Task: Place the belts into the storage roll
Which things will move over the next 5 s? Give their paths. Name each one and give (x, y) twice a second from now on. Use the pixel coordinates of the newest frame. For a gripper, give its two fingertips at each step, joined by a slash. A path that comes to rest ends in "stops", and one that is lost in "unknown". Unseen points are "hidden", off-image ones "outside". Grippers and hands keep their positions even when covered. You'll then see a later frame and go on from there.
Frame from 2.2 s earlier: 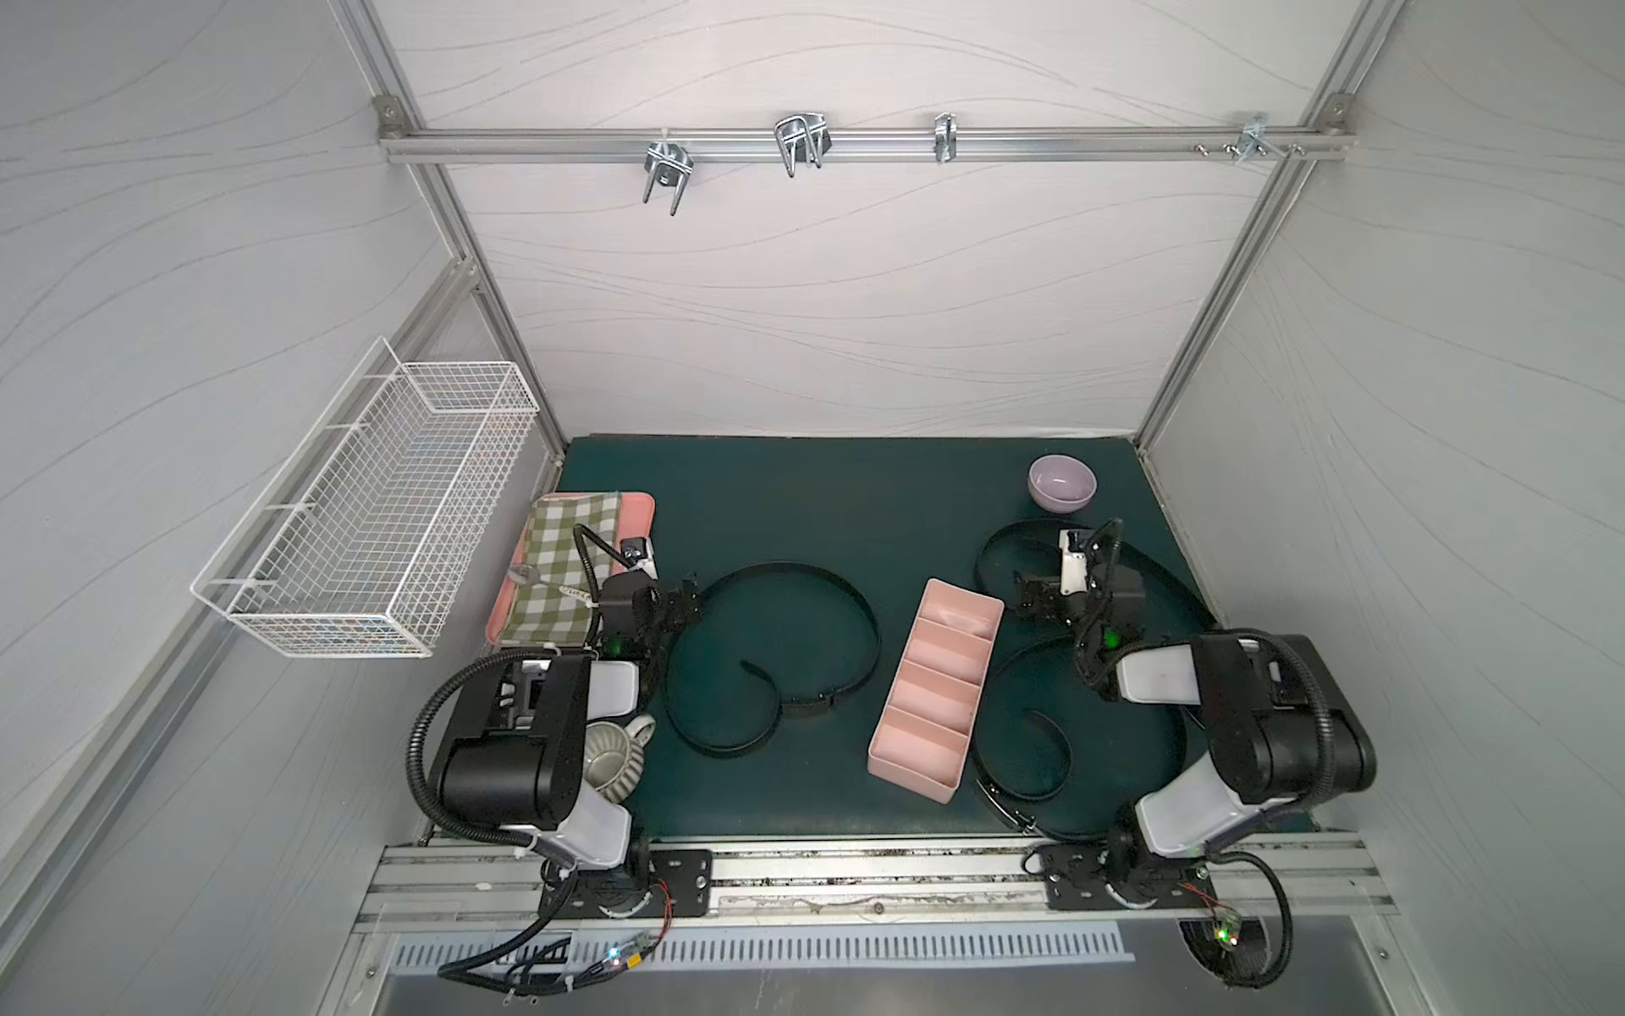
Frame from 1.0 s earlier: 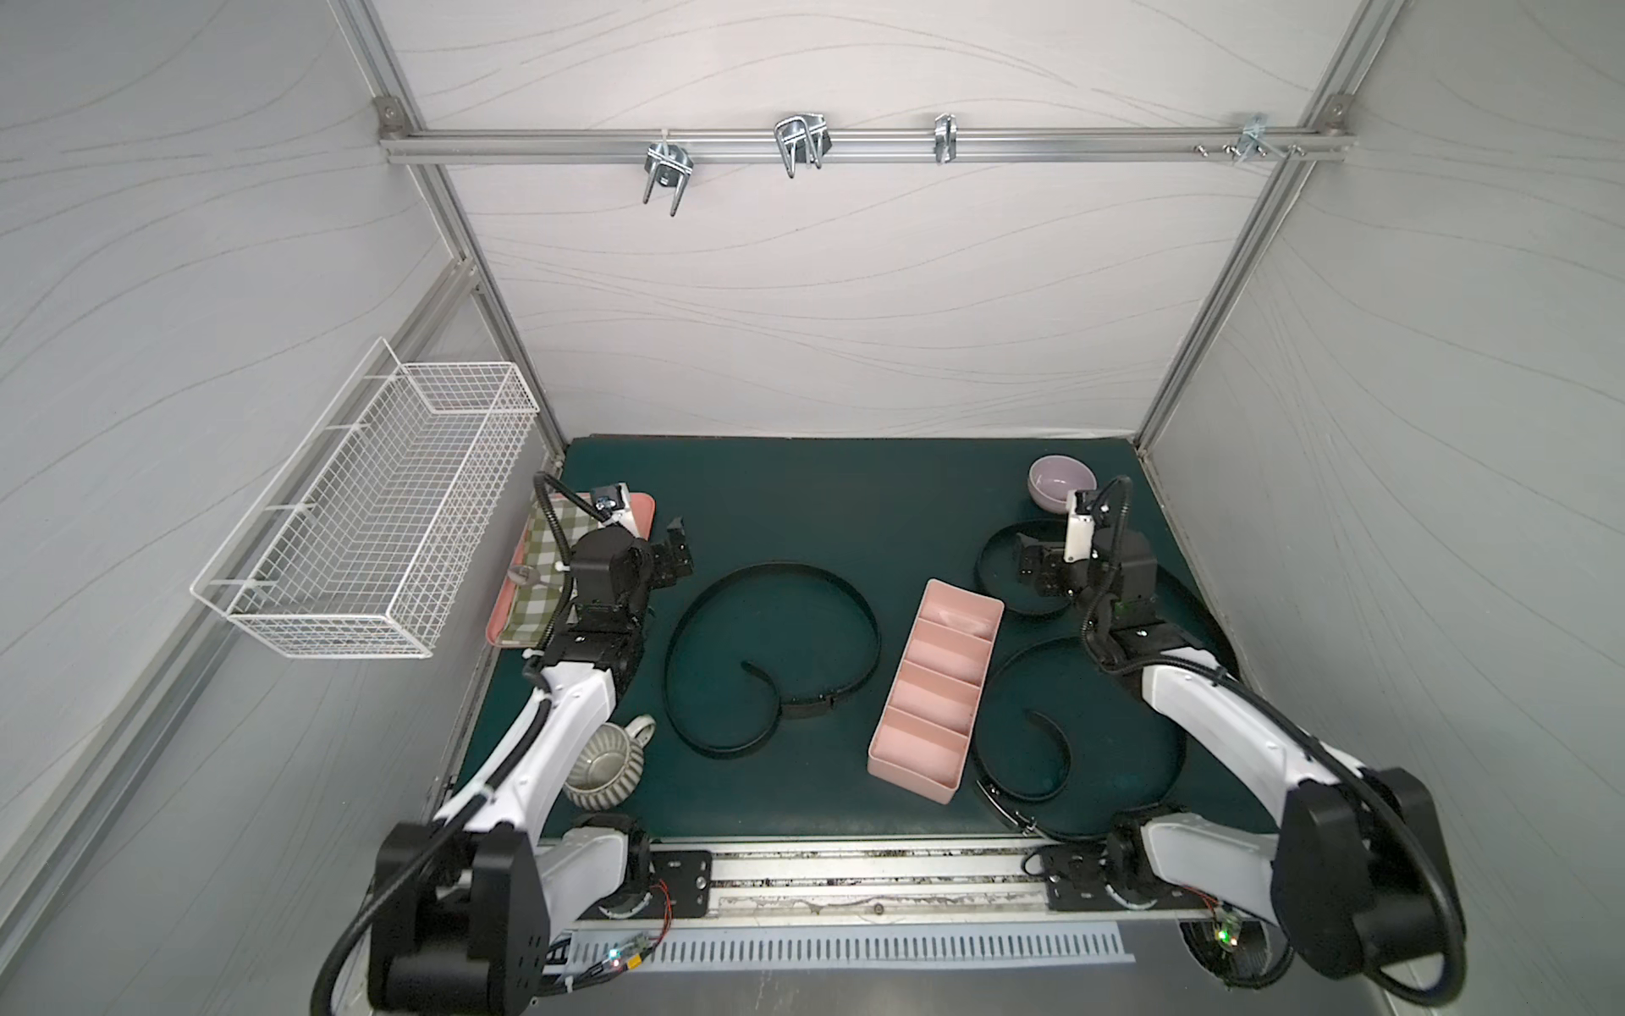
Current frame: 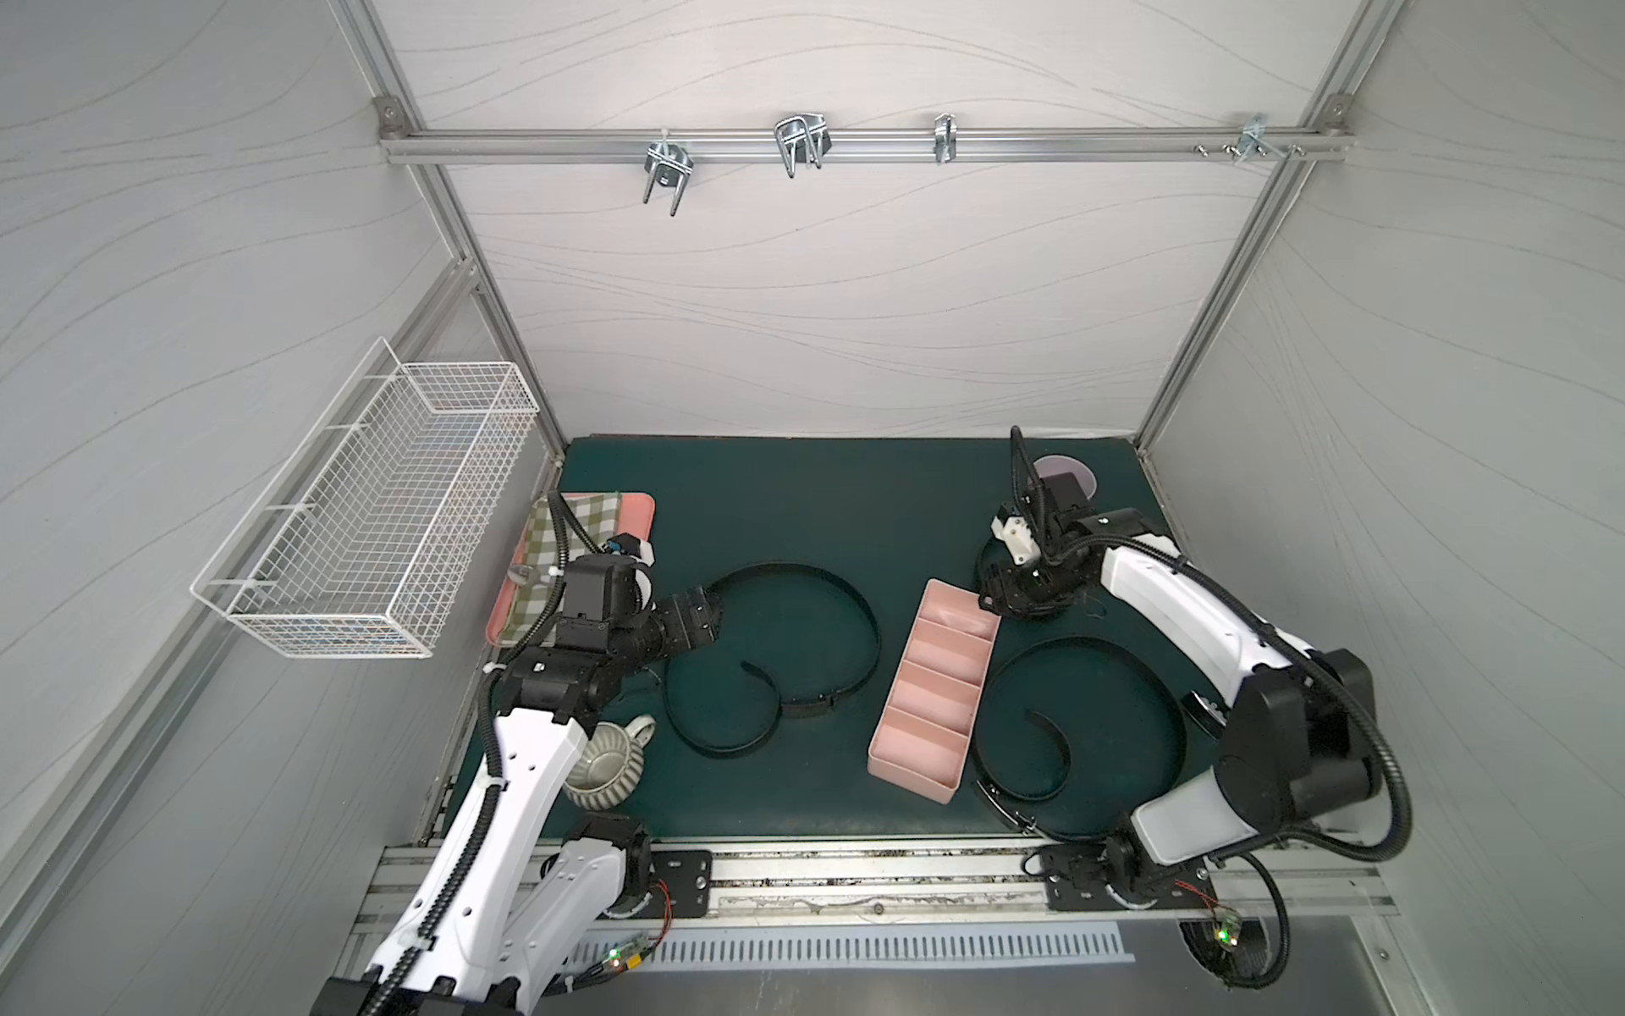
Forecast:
pink compartment storage box: (934, 688) (934, 688) (929, 682) (917, 655) (904, 609) (845, 533) (860, 497) (874, 503) stops
left gripper: (719, 638)/(714, 597) (724, 638)/(719, 597) (724, 638)/(719, 597) (723, 638)/(718, 597) (721, 638)/(716, 597) (720, 638)/(715, 597) (719, 638)/(714, 597) (719, 638)/(714, 597) (725, 642)/(720, 601) (738, 674)/(738, 633) (739, 734)/(749, 698)
right gripper: (985, 612)/(980, 589) (966, 592)/(953, 575) (971, 605)/(954, 594) (980, 594)/(965, 583) (980, 567)/(965, 554) (936, 520)/(927, 504) (935, 496)/(929, 481) (941, 495)/(937, 477) (930, 502)/(927, 473) (889, 579)/(882, 544) (879, 621)/(866, 608)

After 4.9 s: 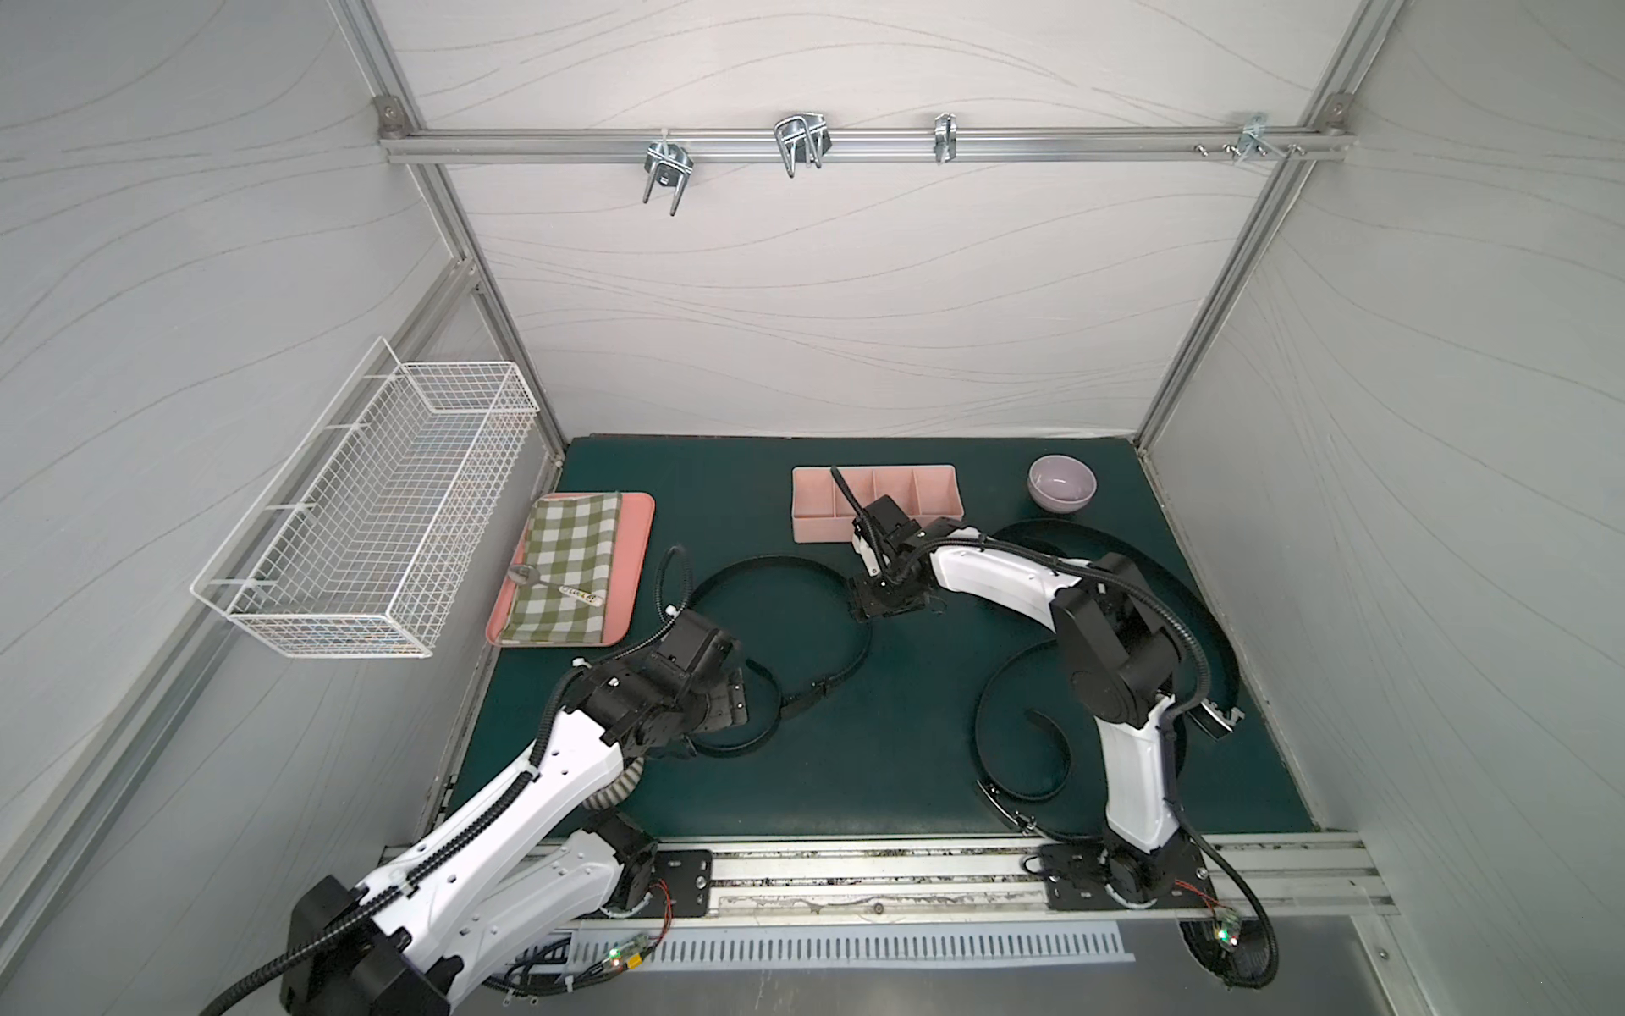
black belt: (767, 655) (795, 655) (815, 658) (822, 670) (831, 683) stops
left gripper: (736, 729)/(744, 688) (749, 752)/(769, 737) (764, 757)/(780, 744) (801, 709)/(820, 698) (817, 685)/(838, 675) (793, 716)/(815, 706) (783, 728)/(803, 718) (817, 672)/(835, 663) (839, 642)/(849, 619) (842, 633)/(849, 594) (800, 656)/(830, 636)
right gripper: (868, 620)/(856, 607) (922, 625)/(909, 612) (950, 635)/(934, 625) (963, 671)/(948, 659) (975, 690)/(959, 678) (976, 686)/(961, 673) (970, 688)/(956, 674) (957, 702)/(946, 685) (938, 692)/(930, 669) (927, 669)/(925, 641) (934, 661)/(934, 634)

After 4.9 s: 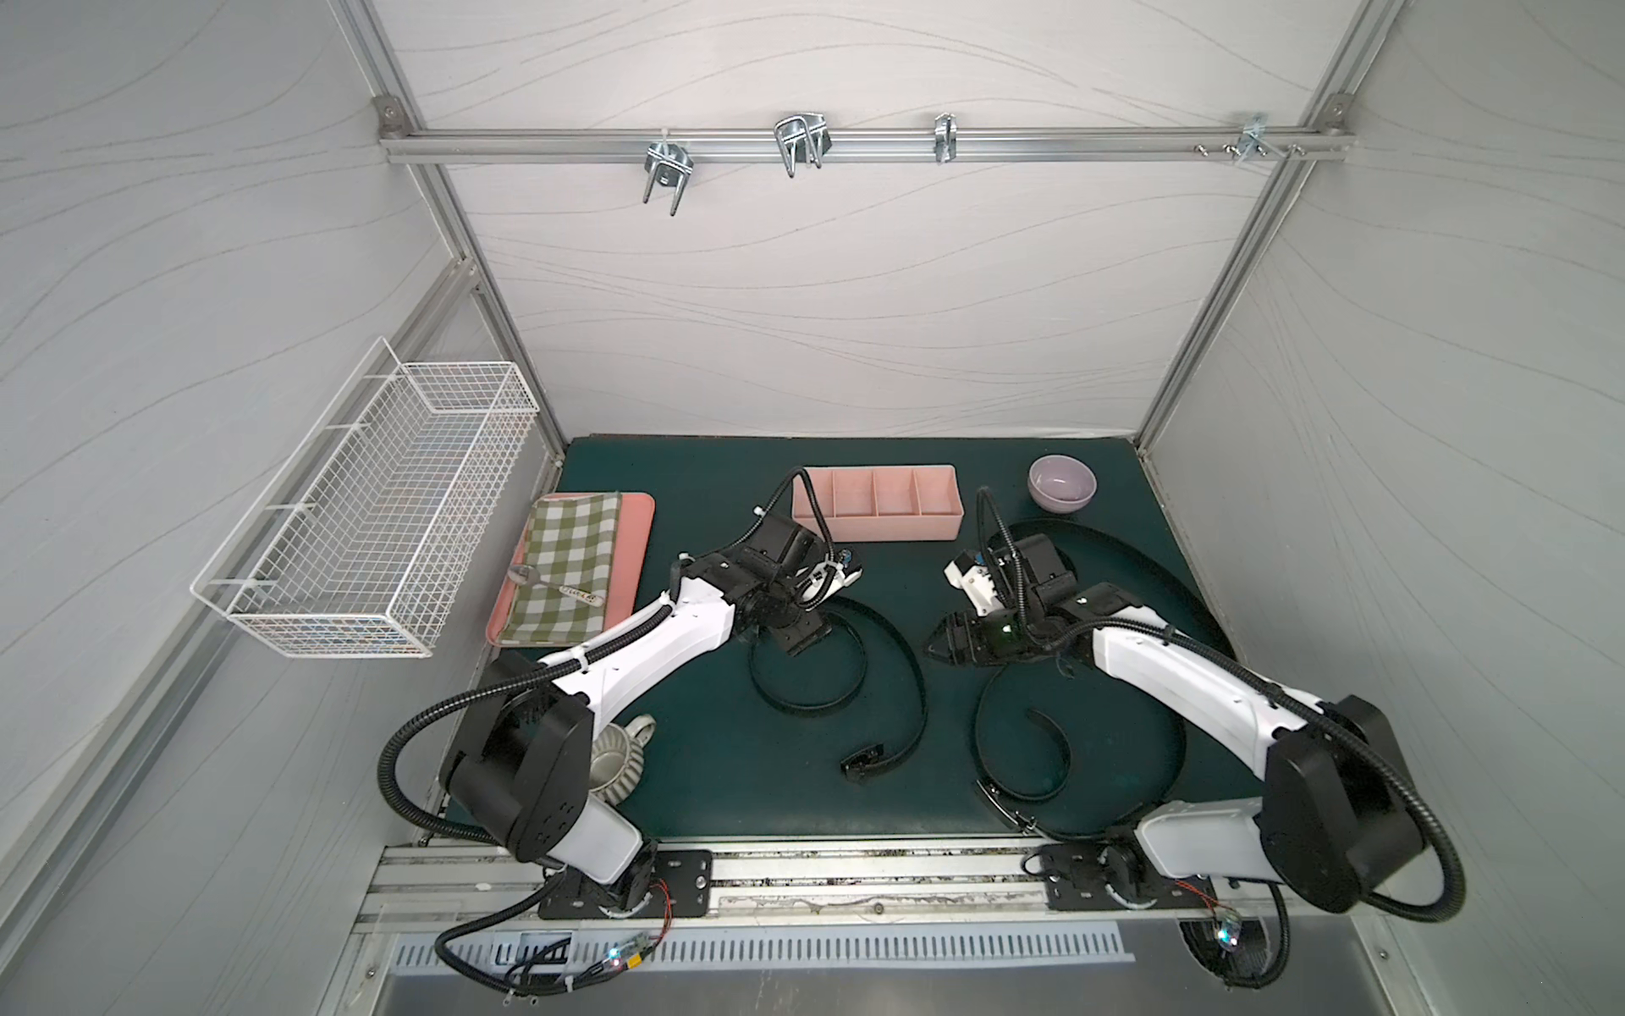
left gripper: (800, 655)/(830, 632) (802, 658)/(828, 650) (810, 658)/(833, 653) (816, 655)/(838, 652) (824, 659)/(846, 655) (833, 660)/(853, 655) (823, 648)/(845, 645) stops
right gripper: (929, 660)/(929, 632) (955, 665)/(955, 640) (962, 660)/(962, 638) (959, 660)/(961, 638) (959, 660)/(960, 638) (962, 660)/(962, 638) (962, 660)/(962, 638) (927, 696)/(922, 668) (909, 710)/(894, 684) (892, 712)/(876, 686) (884, 705)/(869, 681)

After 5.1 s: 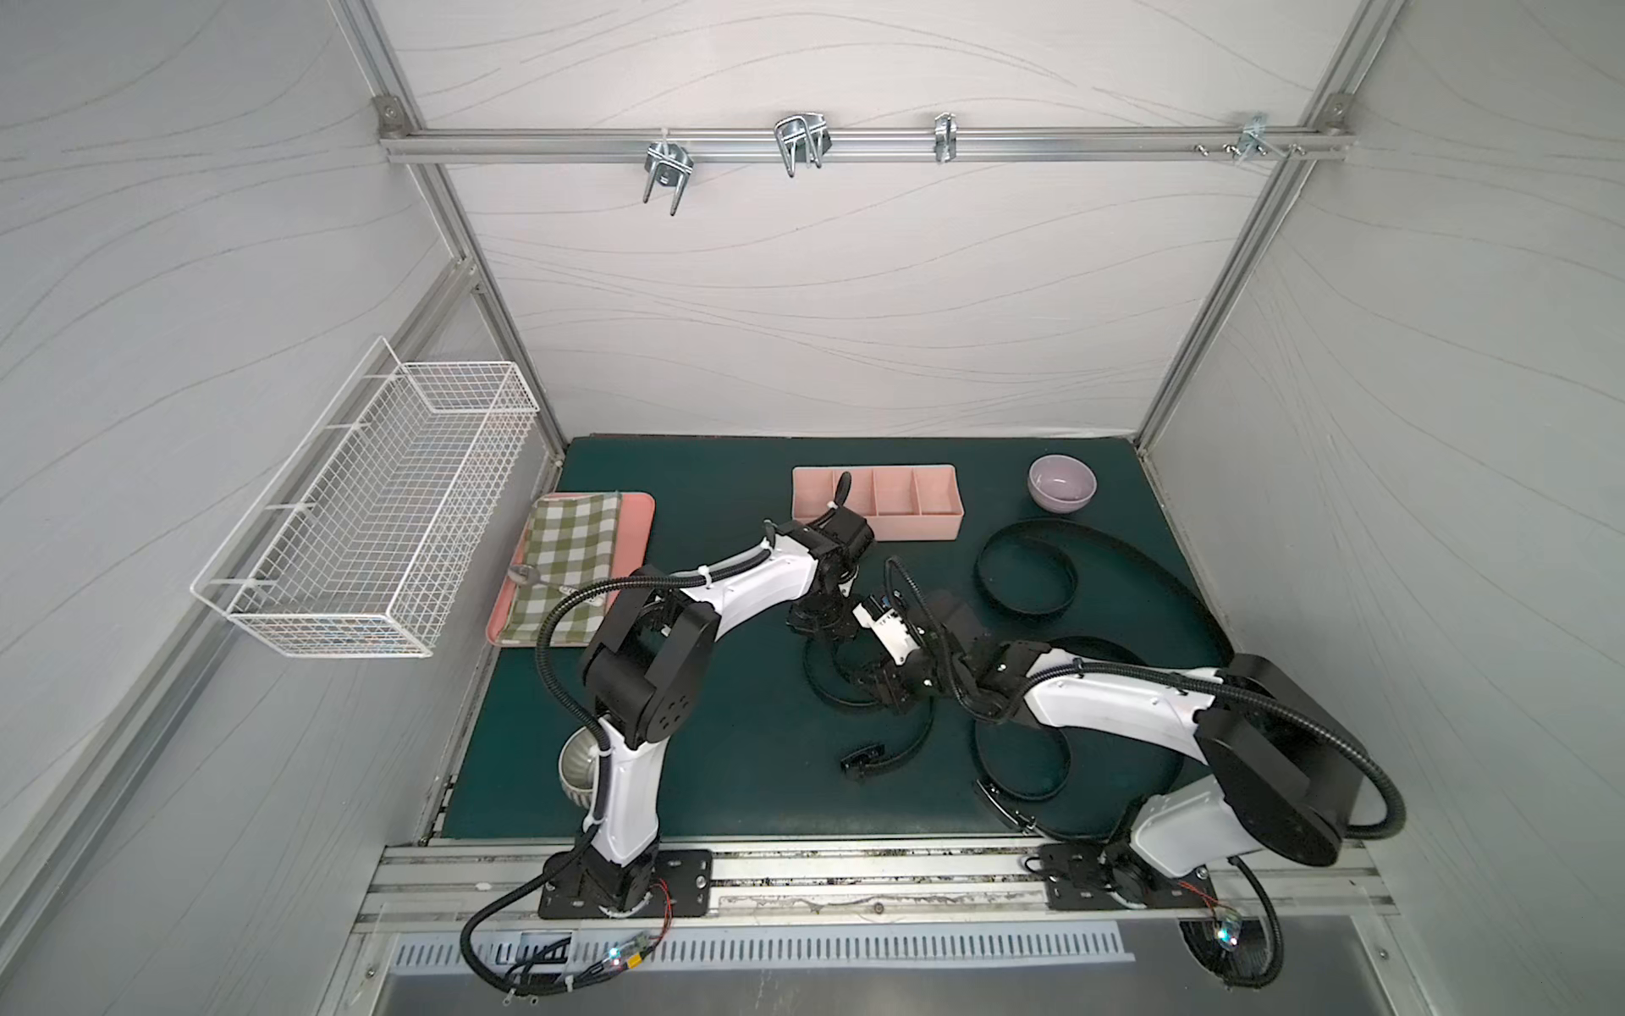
black belt: (868, 686) (868, 686) (871, 688) (877, 688) (881, 688) (881, 688) (878, 688) (870, 687) (839, 680) (832, 682) (827, 700)
left gripper: (823, 640)/(838, 638) (823, 643)/(838, 638) (812, 645)/(838, 640) (843, 724)/(854, 680) (860, 813)/(883, 778) (889, 805)/(912, 772) (906, 805)/(927, 782) (861, 790)/(876, 775) (761, 712)/(777, 703) (745, 634)/(762, 625) (752, 613)/(767, 602)
right gripper: (884, 704)/(868, 681) (878, 704)/(863, 681) (884, 706)/(868, 683) (887, 695)/(872, 675) (892, 691)/(877, 671) (895, 690)/(880, 670) (901, 688)/(886, 668) (901, 693)/(885, 673) (897, 714)/(882, 696) (885, 747)/(870, 729) (883, 761)/(867, 743)

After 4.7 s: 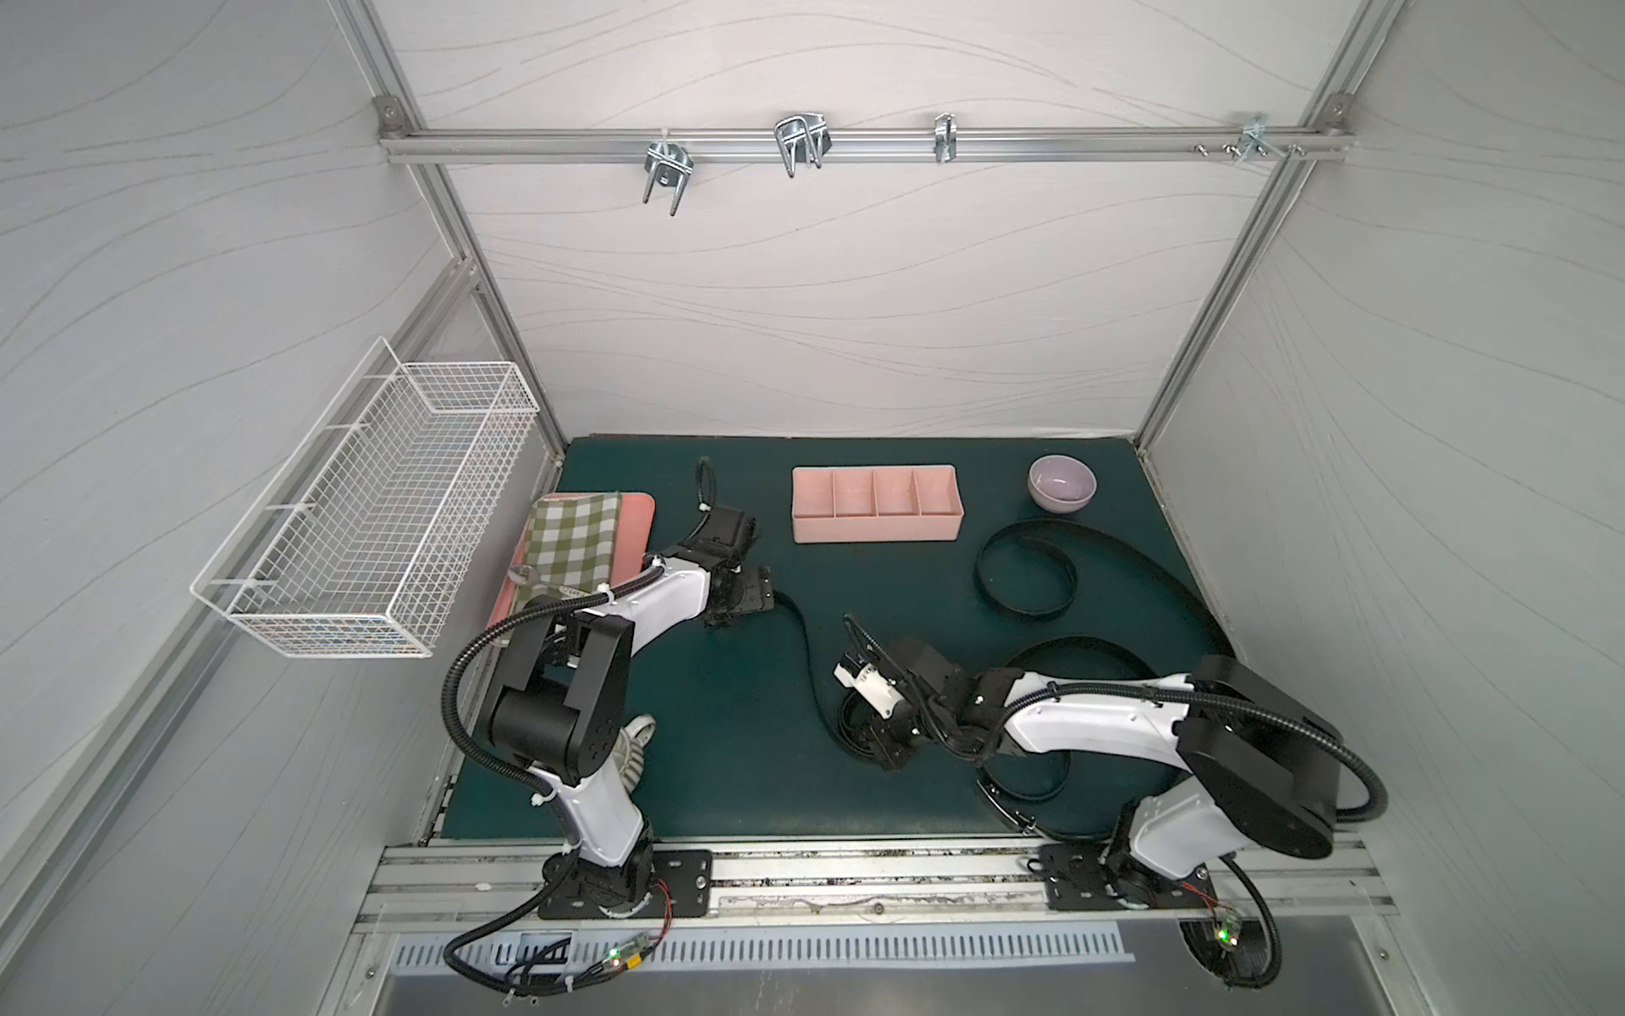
left gripper: (757, 610)/(772, 599) (749, 615)/(764, 605) (756, 674)/(773, 664) (764, 714)/(782, 706) (767, 655)/(785, 653) (818, 623)/(836, 620) (844, 602)/(861, 600) (856, 588)/(874, 585) (856, 594)/(877, 590) (800, 581)/(812, 562) (746, 637)/(753, 610)
right gripper: (881, 759)/(866, 742) (884, 762)/(868, 744) (893, 768)/(878, 750) (904, 782)/(889, 765) (899, 820)/(881, 800) (872, 819)/(854, 798) (862, 816)/(845, 796) stops

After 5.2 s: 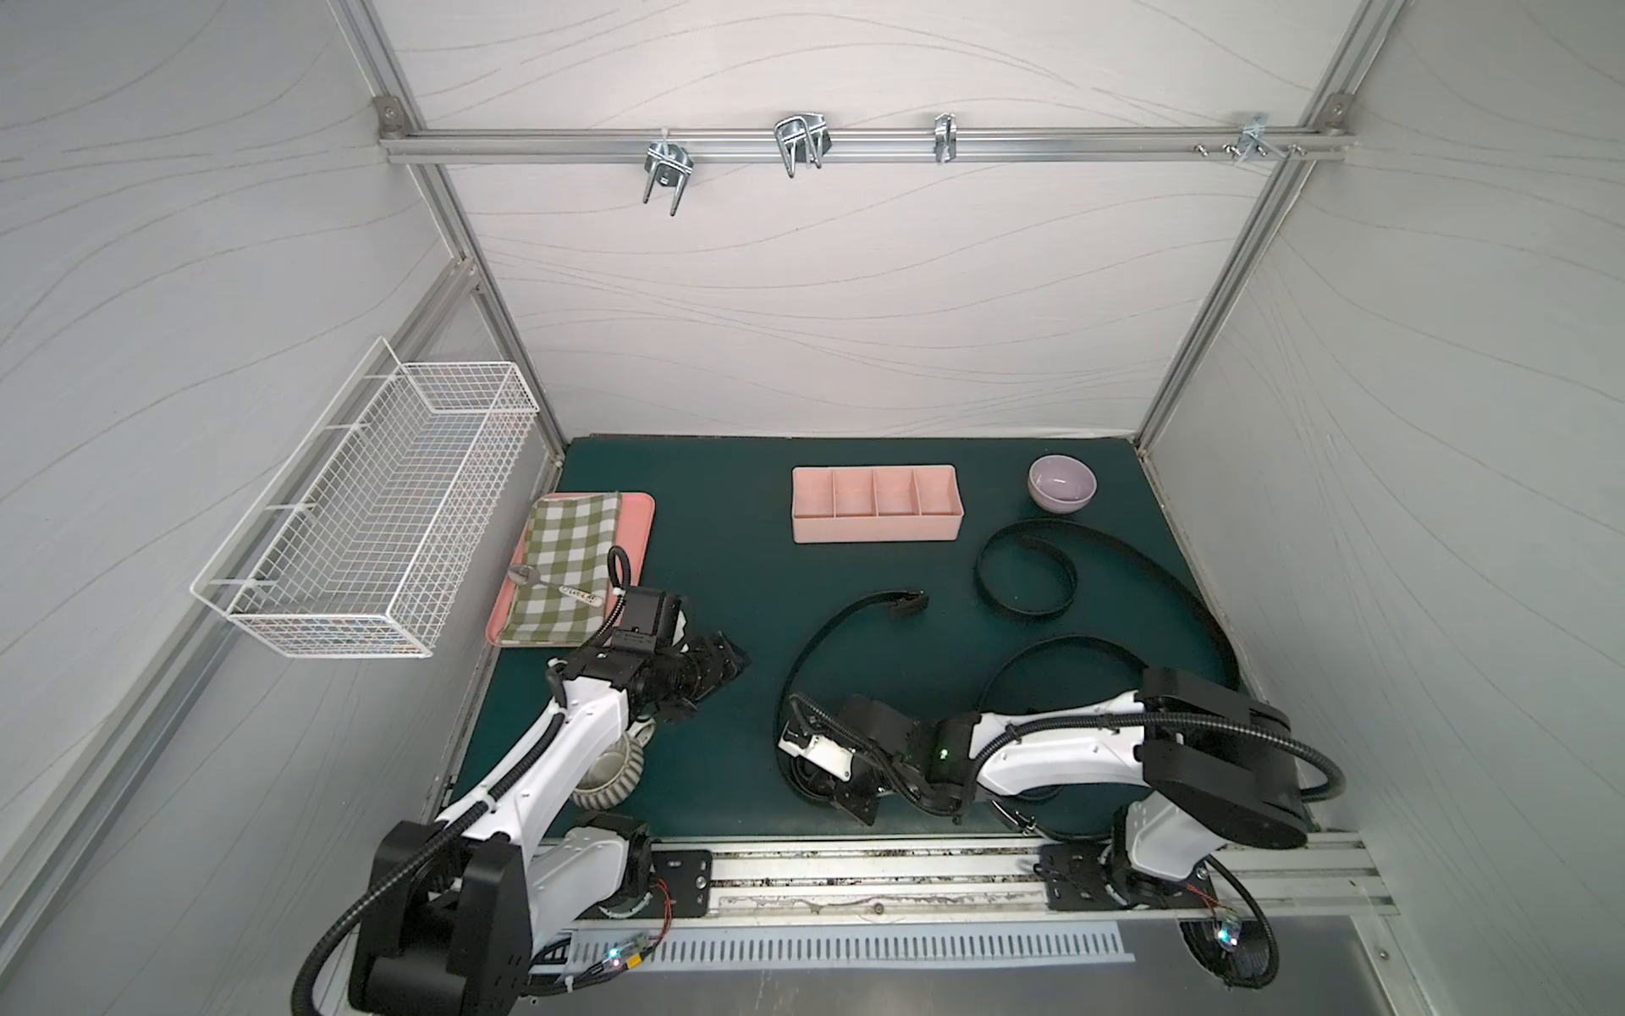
left gripper: (736, 676)/(744, 650) (762, 718)/(769, 684) (772, 737)/(769, 696) (774, 758)/(773, 717) (786, 772)/(793, 733) (792, 770)/(802, 734) (790, 772)/(802, 739) (766, 776)/(783, 757) stops
right gripper: (856, 815)/(838, 795) (859, 812)/(841, 791) (860, 809)/(843, 788) (861, 808)/(843, 787) (861, 808)/(843, 787) (863, 805)/(845, 785) (873, 808)/(850, 787) (877, 693)/(858, 667) (884, 663)/(865, 637) (892, 667)/(872, 643) (909, 648)/(890, 632)

